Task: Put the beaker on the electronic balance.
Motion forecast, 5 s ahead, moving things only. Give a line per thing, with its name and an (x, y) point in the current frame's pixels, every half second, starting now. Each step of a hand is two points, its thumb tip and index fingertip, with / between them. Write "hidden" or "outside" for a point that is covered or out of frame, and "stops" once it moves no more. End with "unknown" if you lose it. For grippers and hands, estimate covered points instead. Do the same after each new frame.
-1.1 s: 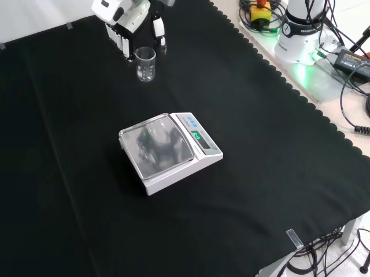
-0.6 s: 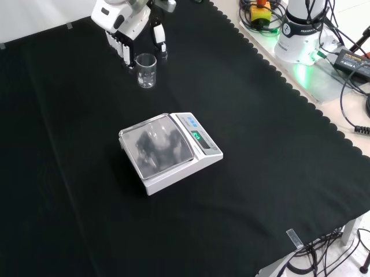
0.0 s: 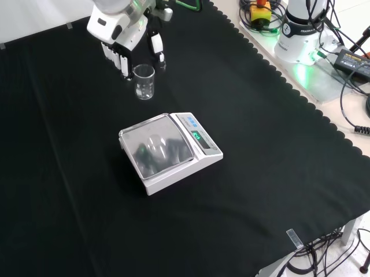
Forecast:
clear glass beaker: (144, 82) (146, 101) (154, 121) (161, 134) (158, 136) (153, 135) (153, 136) (153, 137) (151, 137) (149, 138) (148, 138)
white five-fingered robot hand: (162, 69)/(129, 80) (164, 87)/(132, 103) (169, 108)/(142, 126) (174, 121)/(150, 140) (171, 123)/(147, 141) (166, 122)/(141, 138) (166, 124)/(141, 140) (166, 126)/(140, 142) (166, 127)/(134, 143) (166, 129)/(129, 145) (166, 130)/(125, 145)

